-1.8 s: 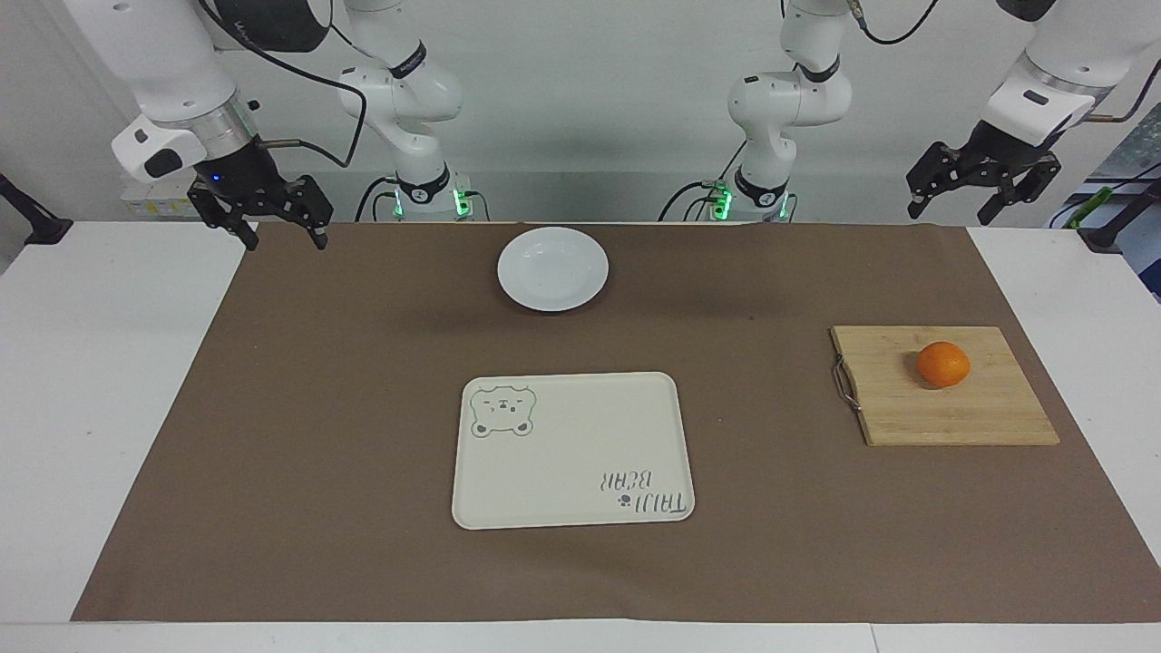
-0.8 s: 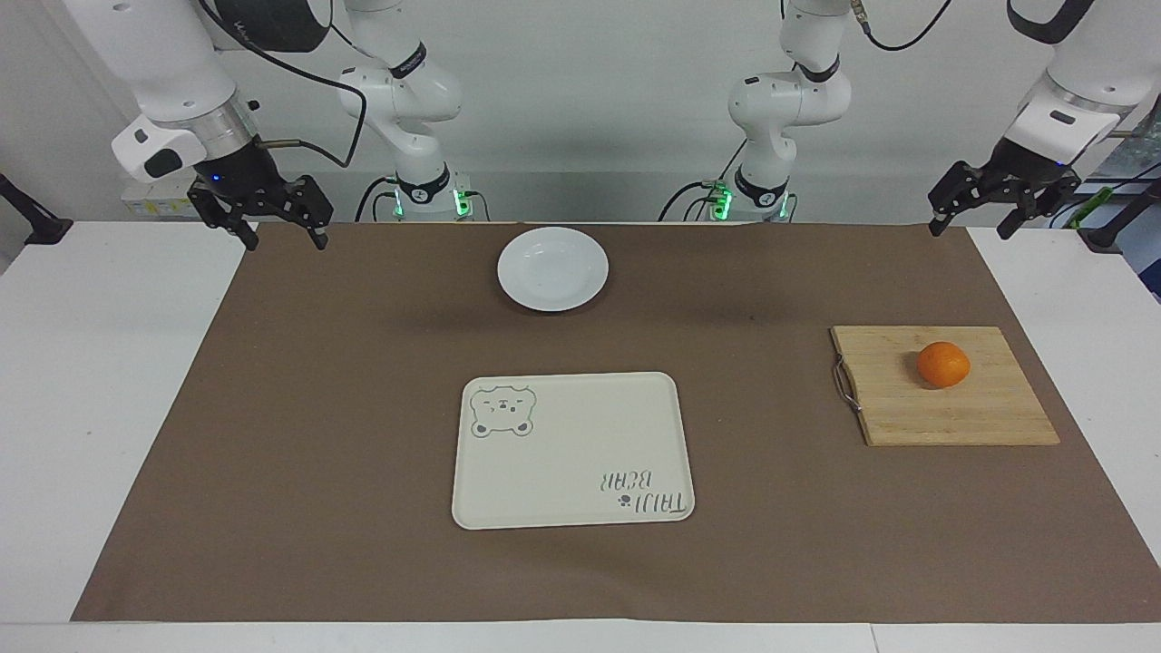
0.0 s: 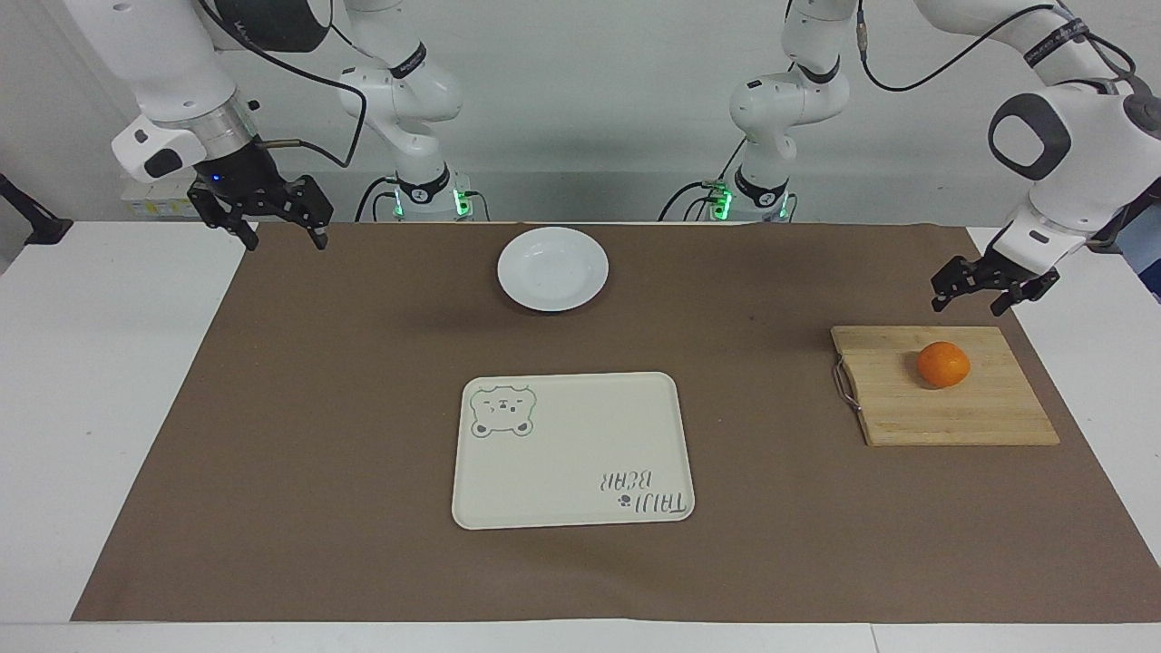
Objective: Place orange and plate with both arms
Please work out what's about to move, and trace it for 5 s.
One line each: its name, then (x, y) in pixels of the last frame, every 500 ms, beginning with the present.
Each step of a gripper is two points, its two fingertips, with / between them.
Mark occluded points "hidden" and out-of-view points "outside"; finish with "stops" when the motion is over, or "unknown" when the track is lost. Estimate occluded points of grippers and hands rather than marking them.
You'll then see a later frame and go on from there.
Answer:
orange: (941, 363) (941, 363) (943, 365) (945, 366) (947, 366) (942, 365) (872, 333) (707, 295) (589, 264) (546, 255) (543, 269)
robot's left gripper: (940, 310)/(994, 313) (938, 348)/(989, 349) (921, 364)/(968, 365) (923, 372)/(970, 372) (927, 375)/(965, 375) (920, 375)/(960, 376) (852, 340)/(895, 344) (684, 311)/(725, 316) (550, 259)/(587, 271) (520, 257)/(553, 269) (524, 268)/(562, 280)

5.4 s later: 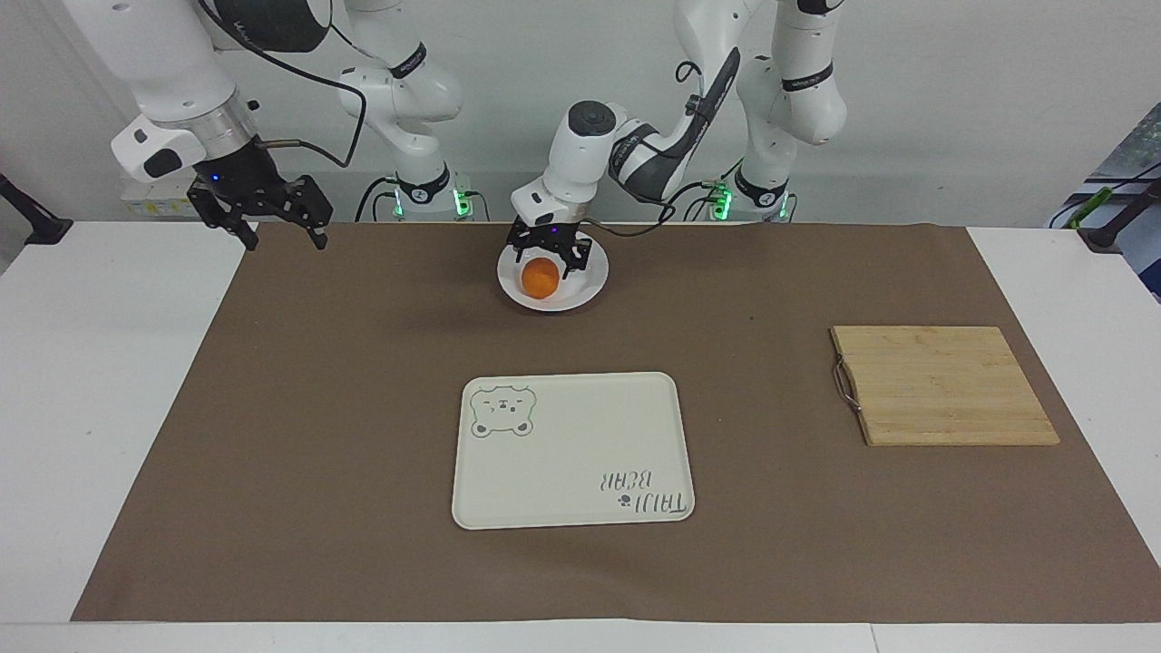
orange: (539, 278) (543, 276) (544, 274) (544, 274) (544, 274) (544, 274) (544, 274) (547, 273) (551, 272) (549, 273) (568, 269)
robot's left gripper: (518, 262)/(561, 278) (568, 287)/(617, 300) (679, 295)/(738, 307) (834, 269)/(904, 279) (919, 213)/(990, 223) (916, 194)/(987, 204) (922, 196)/(991, 203) stops
robot's right gripper: (256, 245)/(320, 245) (261, 247)/(324, 247) (335, 281)/(392, 276) (401, 283)/(449, 273) (444, 281)/(485, 266) (471, 286)/(504, 268) (487, 290)/(510, 276) (505, 288)/(520, 279) (521, 279)/(525, 277) (517, 279)/(519, 277) (509, 277)/(511, 275)

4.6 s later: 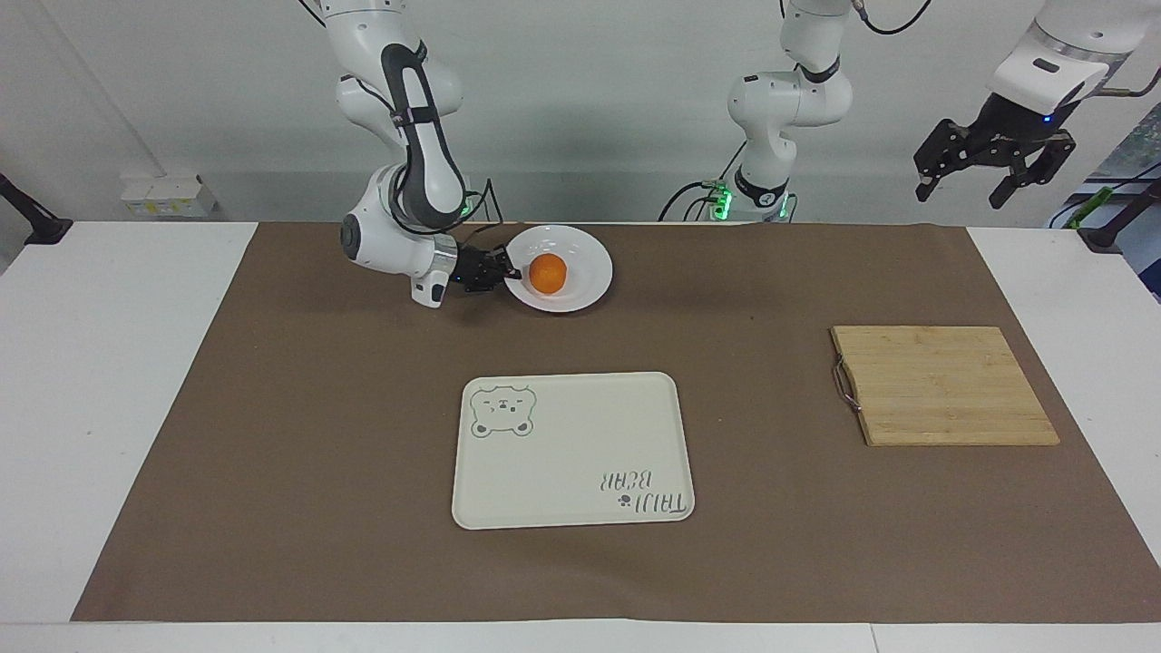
orange: (548, 274) (573, 268) (562, 282) (574, 356) (598, 401) (608, 409) (596, 398) stops
white plate: (557, 268) (555, 271) (553, 302) (551, 362) (567, 413) (582, 429) stops
robot's right gripper: (516, 279)/(518, 276) (510, 279)/(512, 277) (509, 304)/(511, 301) (501, 360)/(503, 359) (514, 413)/(516, 411) (530, 427)/(537, 424) (488, 434)/(519, 422) (412, 420)/(457, 407) (285, 398)/(341, 390) (251, 343)/(313, 343) (243, 271)/(306, 274)

